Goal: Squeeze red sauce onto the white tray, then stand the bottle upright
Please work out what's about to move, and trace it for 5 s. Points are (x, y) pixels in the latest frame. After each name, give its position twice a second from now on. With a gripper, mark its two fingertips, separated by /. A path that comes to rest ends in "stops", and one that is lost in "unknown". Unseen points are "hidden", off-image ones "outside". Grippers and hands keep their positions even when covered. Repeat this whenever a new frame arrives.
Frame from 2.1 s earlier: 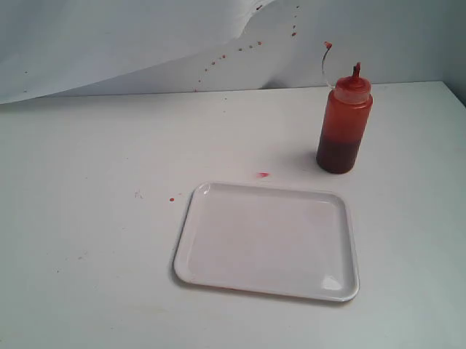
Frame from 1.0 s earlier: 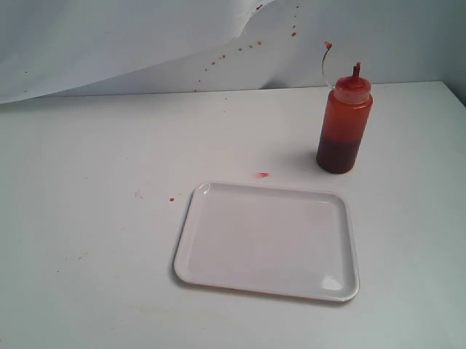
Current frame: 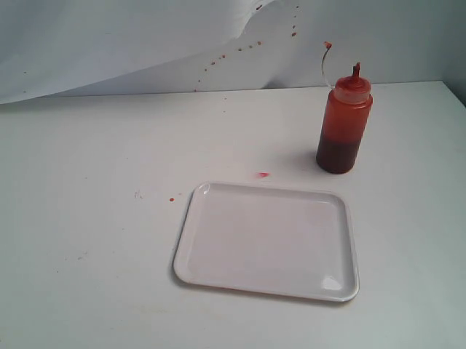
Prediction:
robot's left gripper: outside outside (190, 148)/(190, 148) (227, 164)/(227, 164) (209, 135)/(239, 173) (209, 135)/(239, 173) (208, 131)/(239, 170) (283, 133)/(314, 172) (311, 130)/(349, 160) (319, 127)/(358, 155) (326, 133)/(366, 161)

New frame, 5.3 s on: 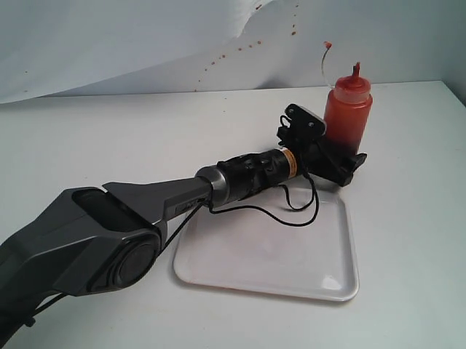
red sauce squeeze bottle: (344, 125) (347, 125) (349, 125) (377, 84) (374, 64) (301, 70) (221, 101) (196, 119) (187, 132) (203, 136) (200, 139)
robot's left gripper: (325, 129)/(366, 156) (332, 132)/(362, 150) (338, 131)/(366, 151) (364, 92)/(393, 116) (356, 81)/(385, 112) (267, 79)/(296, 119) (185, 107)/(215, 156) (162, 117)/(193, 170) (159, 111)/(178, 170) (177, 97)/(184, 151) (167, 88)/(165, 141)
robot's right gripper: outside outside outside outside outside outside outside outside outside outside (380, 197)/(380, 197)

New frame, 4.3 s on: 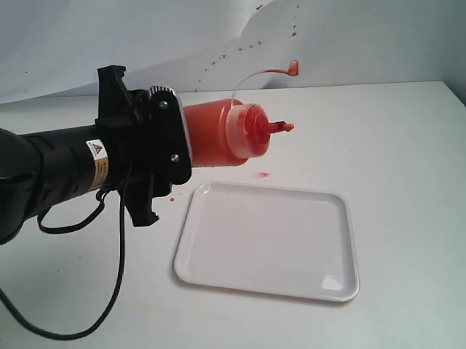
red sauce squeeze bottle: (204, 135) (201, 138) (199, 141) (210, 110) (211, 116) (209, 117) (206, 119) (210, 125) (215, 128) stops
robot's left gripper: (168, 109)/(179, 163) (170, 90)/(171, 144) (172, 89)/(161, 140) (187, 52)/(170, 102) (217, 65)/(179, 98) (212, 64)/(172, 93) (213, 67)/(170, 91) (219, 72)/(174, 92) (234, 83)/(188, 99) stops
robot's right gripper: outside (443, 204)/(443, 204) (346, 154)/(346, 154) (347, 49)/(351, 47) (308, 93)/(345, 81) (241, 143)/(280, 110) (239, 151)/(279, 121) (221, 149)/(254, 124) (193, 161)/(222, 131) (194, 154)/(217, 131) (193, 155)/(218, 129)

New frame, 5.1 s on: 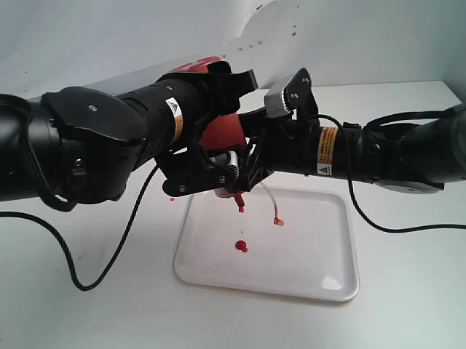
red sauce squeeze bottle: (216, 129) (216, 129) (216, 127) (217, 127) (219, 128) (214, 118) (203, 114) (176, 57) (155, 34) (195, 47) (274, 44)
robot's left gripper: (234, 82)/(188, 98) (234, 82)/(187, 98) (234, 81)/(188, 97) (235, 81)/(189, 97) (236, 82)/(190, 99) (217, 67)/(176, 94) (173, 68)/(156, 115) (118, 52)/(147, 106) (112, 53)/(167, 84) (161, 84)/(213, 108) (252, 86)/(300, 123)
robot's right gripper: (189, 158)/(222, 125) (189, 157)/(224, 124) (195, 151)/(217, 128) (187, 158)/(221, 123) (194, 158)/(226, 121) (207, 137)/(243, 89) (255, 70)/(309, 5) (282, 27)/outside (263, 41)/outside (254, 77)/(317, 25) (235, 69)/(292, 37)

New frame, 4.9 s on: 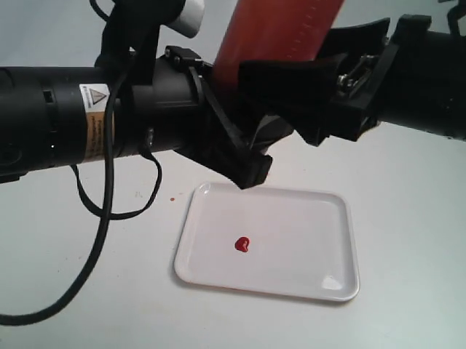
red sauce squeeze bottle: (272, 42) (286, 55) (299, 67) (322, 72) (347, 76) (346, 96) (336, 121) (341, 131) (343, 134) stops
robot's left gripper: (243, 81)/(292, 115) (270, 109)/(315, 151) (272, 115)/(315, 157) (272, 116)/(316, 157) (267, 108)/(336, 168) (243, 89)/(313, 144) (211, 88)/(279, 133) (198, 93)/(264, 136) (198, 93)/(264, 136) (211, 101)/(249, 124) (216, 15)/(216, 15)
robot's right gripper: (237, 76)/(295, 41) (247, 35)/(288, 18) (247, 40)/(288, 23) (248, 40)/(288, 23) (287, 42)/(334, 19) (323, 76)/(368, 63) (320, 95)/(361, 89) (322, 105)/(361, 101) (299, 55)/(365, 47) outside outside

